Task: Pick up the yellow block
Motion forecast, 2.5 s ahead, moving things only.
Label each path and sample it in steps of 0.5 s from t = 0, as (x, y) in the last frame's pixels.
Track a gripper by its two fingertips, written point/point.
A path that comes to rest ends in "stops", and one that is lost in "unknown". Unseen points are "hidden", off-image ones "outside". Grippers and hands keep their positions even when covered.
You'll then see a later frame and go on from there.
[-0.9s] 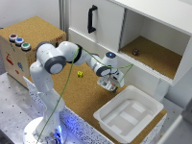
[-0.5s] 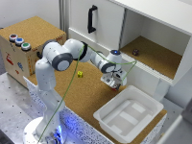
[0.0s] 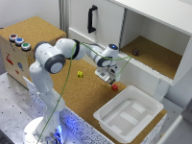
gripper: (111, 81)/(103, 76) (94, 74)/(85, 69) (82, 71)/(72, 68) (81, 70)/(71, 67) (84, 71)/(74, 68) (86, 72)/(76, 70)

